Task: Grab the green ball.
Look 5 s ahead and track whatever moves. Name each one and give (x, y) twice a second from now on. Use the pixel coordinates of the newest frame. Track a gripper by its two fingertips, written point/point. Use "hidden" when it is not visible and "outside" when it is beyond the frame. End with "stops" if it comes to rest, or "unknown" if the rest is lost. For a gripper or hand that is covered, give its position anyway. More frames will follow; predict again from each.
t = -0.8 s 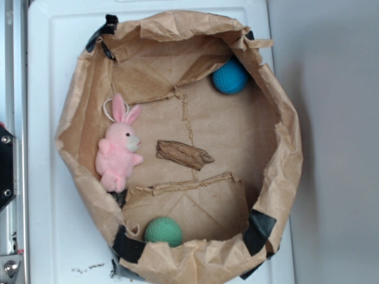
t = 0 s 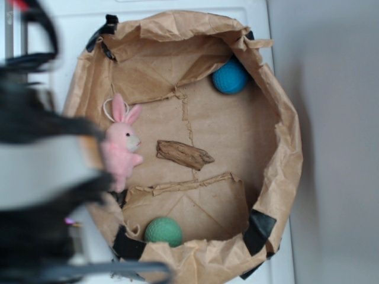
black robot gripper: outside outside outside outside outside outside outside outside (121, 112)/(129, 192) (135, 134)/(139, 203) (159, 136)/(154, 195)

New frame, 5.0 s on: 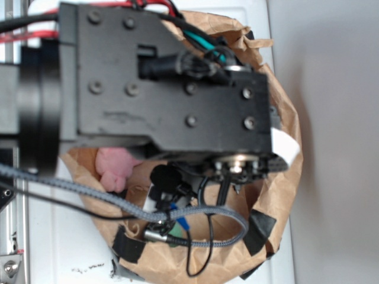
black robot gripper: (159, 136)/(154, 195) (169, 147)/(165, 205) (179, 157)/(176, 215) (187, 165)/(188, 221) (187, 162)/(202, 211) (187, 158)/(216, 201) (179, 156)/(213, 193) (166, 161)/(201, 191) (146, 184)/(180, 211) (144, 202)/(180, 227) (143, 217)/(180, 240)

